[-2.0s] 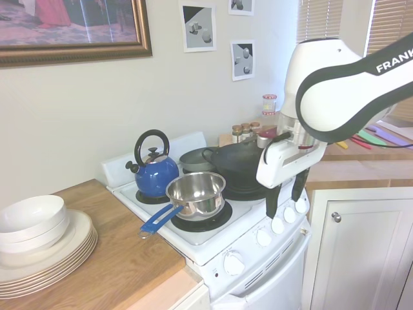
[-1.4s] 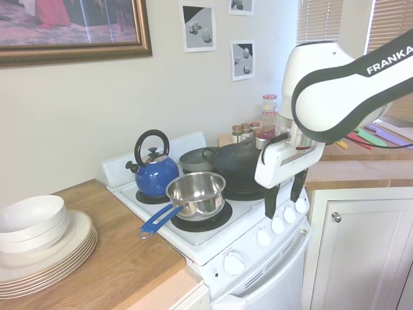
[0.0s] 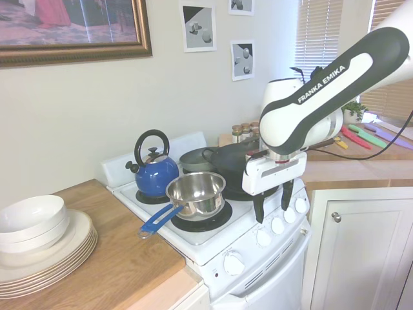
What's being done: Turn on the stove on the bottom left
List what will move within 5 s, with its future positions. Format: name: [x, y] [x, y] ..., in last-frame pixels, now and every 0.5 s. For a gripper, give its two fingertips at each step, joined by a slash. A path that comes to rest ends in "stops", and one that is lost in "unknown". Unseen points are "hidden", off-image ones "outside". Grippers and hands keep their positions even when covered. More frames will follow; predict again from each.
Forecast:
gripper: [283, 209]/[262, 219] [282, 213]/[262, 223] [282, 214]/[263, 223] [278, 216]/[263, 224] [272, 217]/[264, 222] [268, 219]/[267, 219] [267, 224]/[267, 224] [266, 226]/[266, 226] [268, 224]/[268, 224] [269, 228]/[269, 228] [266, 230]/[266, 230]

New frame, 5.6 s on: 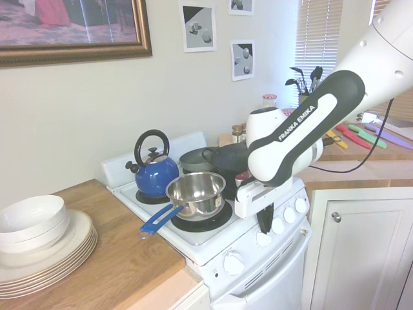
gripper: [265, 231]/[265, 231] [262, 238]/[262, 238] [263, 242]/[263, 242] [264, 244]/[264, 244] [265, 244]/[265, 244] [263, 245]/[263, 245] [263, 242]/[263, 242] [276, 229]/[276, 229] [277, 229]/[276, 229] [280, 225]/[273, 230] [286, 222]/[270, 231]

